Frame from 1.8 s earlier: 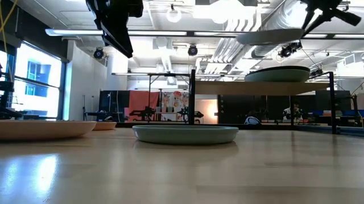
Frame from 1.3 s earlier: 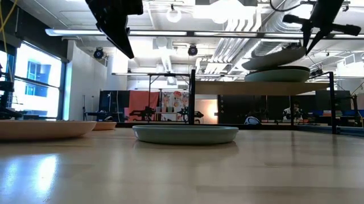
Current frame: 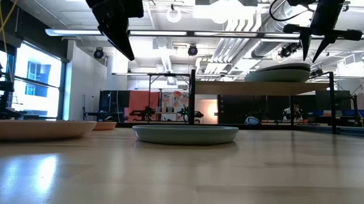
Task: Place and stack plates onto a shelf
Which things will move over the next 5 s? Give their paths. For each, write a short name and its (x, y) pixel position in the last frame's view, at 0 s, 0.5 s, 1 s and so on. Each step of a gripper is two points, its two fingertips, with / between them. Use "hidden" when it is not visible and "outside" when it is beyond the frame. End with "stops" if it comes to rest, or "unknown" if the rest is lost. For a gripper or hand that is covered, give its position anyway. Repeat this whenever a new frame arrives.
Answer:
pink plate: (41, 130) (41, 130) (41, 130) (41, 130) (41, 128) (42, 125) (45, 122) (63, 115) (115, 87) (153, 66) (180, 54)
robot's left gripper: (134, 60)/(133, 58) (127, 63)/(127, 61) (103, 67)/(107, 64) (91, 81)/(98, 79) (89, 111)/(97, 111) (84, 131)/(92, 132) (78, 136)/(80, 137) (79, 113)/(79, 113) (107, 74)/(107, 74) (127, 57)/(126, 57) (142, 51)/(142, 51)
robot's right gripper: (305, 61)/(311, 62) (289, 54)/(296, 57) (265, 35)/(270, 40) (261, 28)/(265, 34) (261, 25)/(265, 32) (262, 24)/(266, 31) (262, 24)/(266, 30) (262, 24)/(265, 30) (262, 23)/(266, 30) (258, 22)/(263, 29) (235, 29)/(240, 36)

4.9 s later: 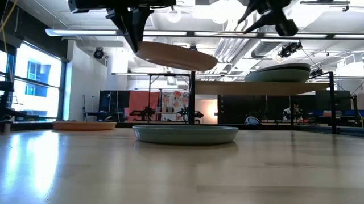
pink plate: (176, 56) (193, 46) (203, 41) (205, 39) (204, 37) (223, 49) (255, 41) (273, 46) (277, 57) (276, 61) (277, 62)
robot's left gripper: (139, 51)/(139, 51) (155, 46)/(155, 46) (166, 42)/(166, 42) (169, 43)/(169, 43) (173, 45)/(169, 48) (155, 27)/(151, 28) (143, 16)/(140, 16) (148, 25)/(146, 25) (147, 30)/(146, 31) stops
robot's right gripper: (238, 26)/(243, 33) (230, 43)/(236, 49) (230, 47)/(235, 51) (232, 49)/(232, 49) (233, 49)/(233, 49) (252, 56)/(252, 56) (280, 45)/(280, 45) (305, 45)/(305, 45) (301, 54)/(301, 54) (301, 57)/(301, 57) (302, 58)/(302, 58)

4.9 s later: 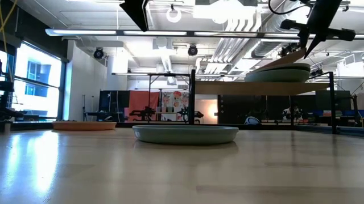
robot's right gripper: (302, 58)/(302, 58) (301, 58)/(301, 58) (302, 58)/(302, 58) (301, 58)/(301, 58) (300, 58)/(300, 58) (304, 59)/(304, 59) (303, 59)/(303, 59) (301, 58)/(302, 58) (297, 57)/(305, 59) (302, 51)/(311, 53) (293, 35)/(300, 42)

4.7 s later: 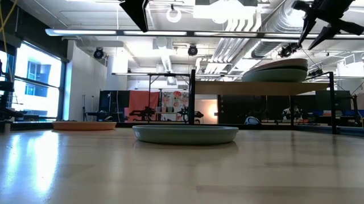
robot's left gripper: (147, 32)/(146, 32) (147, 32)/(146, 32) (147, 32)/(146, 32) (155, 29)/(155, 29) (158, 27)/(158, 27) (157, 27)/(158, 26) (157, 26)/(158, 26) (157, 27)/(158, 26) (157, 27)/(158, 26) (155, 28)/(156, 27) (141, 33)/(140, 33)
robot's right gripper: (299, 46)/(307, 50) (295, 23)/(299, 31) (311, 10)/(315, 21) outside/(350, 8) outside outside outside outside outside outside (324, 72)/(324, 72)

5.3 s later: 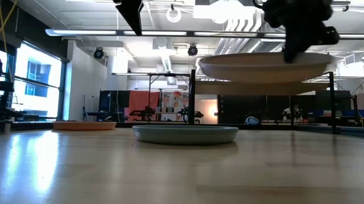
beige plate: (265, 67) (244, 60) (222, 52) (223, 56) (229, 64) (237, 71) (241, 73) (229, 66) (224, 70) (223, 72) (222, 74)
robot's left gripper: (141, 35)/(140, 36) (144, 40)/(145, 40) (143, 43)/(144, 44) stops
robot's right gripper: (287, 63)/(287, 63) (256, 59)/(256, 59) (242, 56)/(242, 56) (249, 61)/(249, 61) (256, 64)/(256, 64) (264, 68)/(264, 68) (268, 70)/(268, 70) (253, 64)/(253, 64) (247, 70)/(247, 70) stops

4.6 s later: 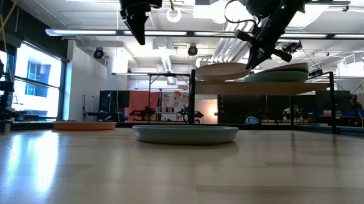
robot's left gripper: (142, 45)/(143, 45) (142, 45)/(143, 45) (142, 45)/(143, 45) (144, 44)/(146, 45) (146, 43)/(148, 44) (147, 43)/(148, 44) (148, 43)/(150, 43) (148, 43)/(150, 43) (148, 43)/(150, 43) (139, 47)/(140, 46) (128, 47)/(128, 46)
robot's right gripper: (247, 70)/(247, 70) (247, 70)/(248, 70) (242, 66)/(245, 67) (245, 69)/(247, 70) (254, 74)/(256, 75) (248, 67)/(251, 68) (235, 70)/(237, 71) (241, 76)/(243, 77) (240, 76)/(242, 77) (221, 49)/(223, 52) (221, 23)/(222, 27)

